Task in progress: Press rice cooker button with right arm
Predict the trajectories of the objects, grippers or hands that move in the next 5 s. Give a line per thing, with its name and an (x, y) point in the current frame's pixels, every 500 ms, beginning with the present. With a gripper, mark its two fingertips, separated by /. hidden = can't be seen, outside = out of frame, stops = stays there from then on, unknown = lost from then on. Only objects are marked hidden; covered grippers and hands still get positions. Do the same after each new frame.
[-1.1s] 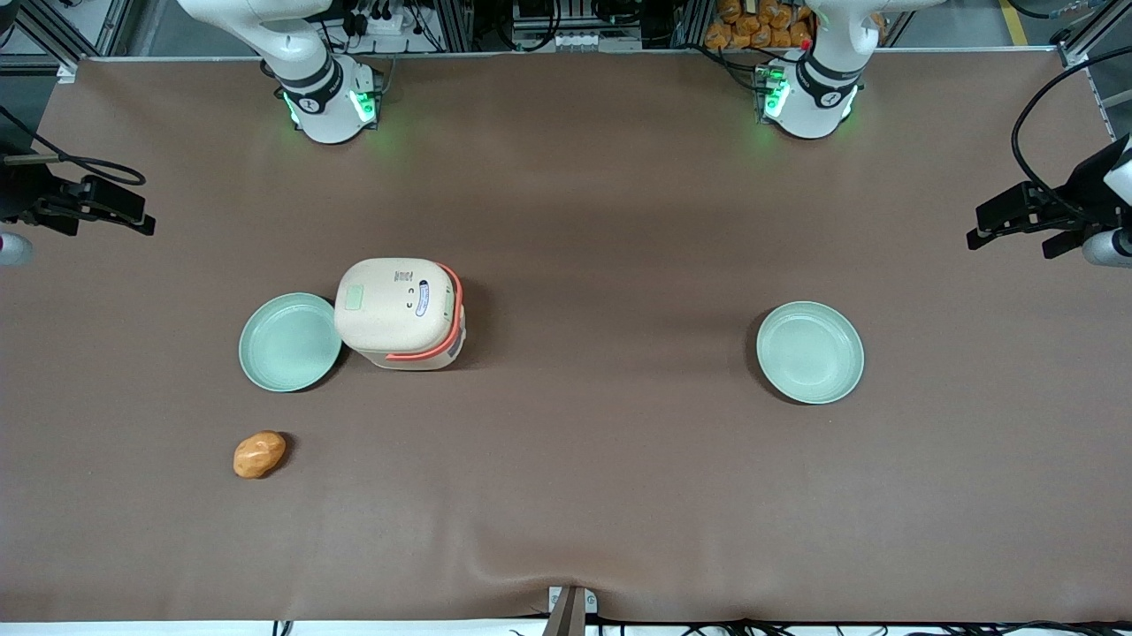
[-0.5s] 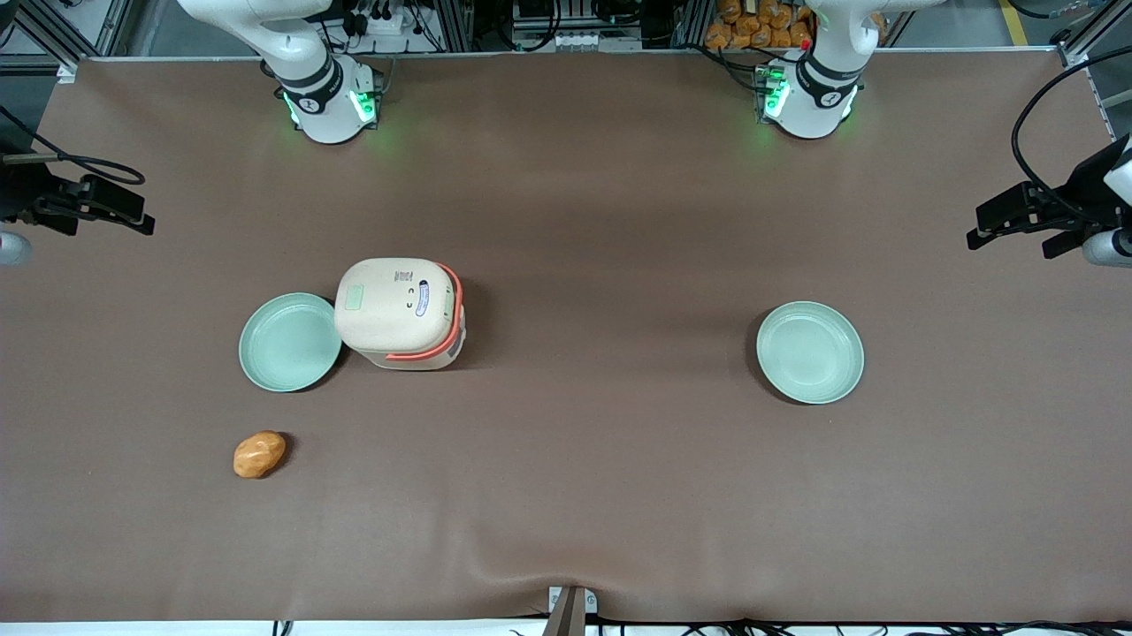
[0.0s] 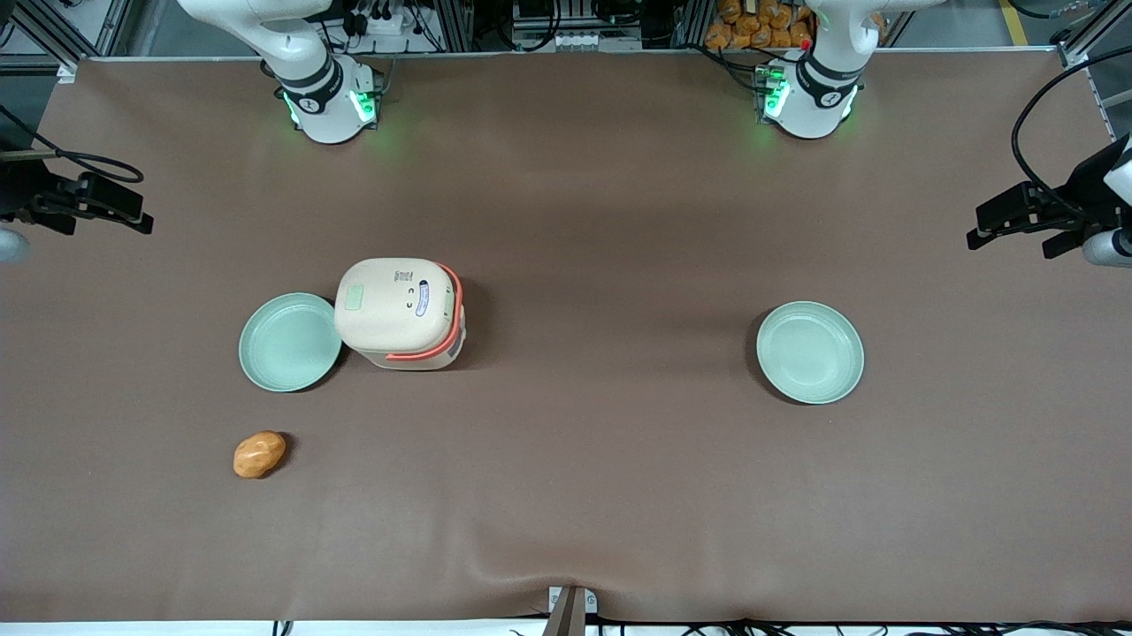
gripper: (80, 229)/(150, 227) (79, 229)/(150, 227) (94, 229)/(165, 224) (146, 242)/(203, 234) (241, 283)/(243, 283) (306, 283)/(306, 283) (330, 286)/(330, 285) (348, 292)/(349, 292) (352, 294)/(352, 294) (354, 296)/(355, 296) (345, 300)/(345, 300)

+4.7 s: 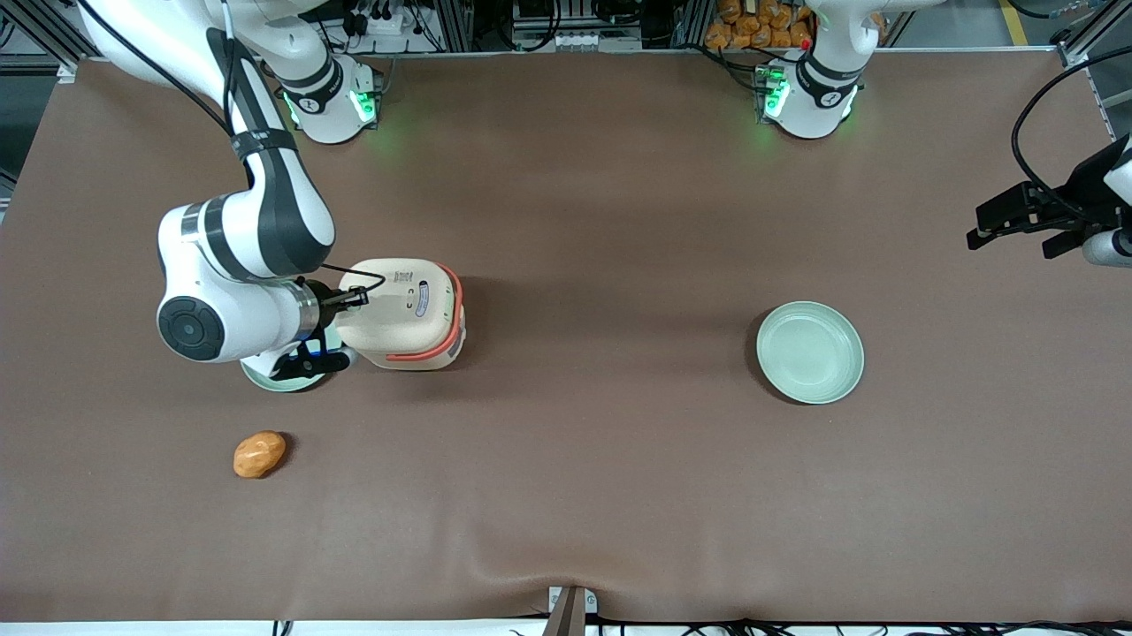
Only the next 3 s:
gripper: (354, 297)/(354, 297) (331, 296)/(336, 295) (283, 299)/(331, 288) (192, 277)/(256, 263) (105, 254)/(176, 247) (75, 230)/(144, 228) (77, 222)/(146, 220)

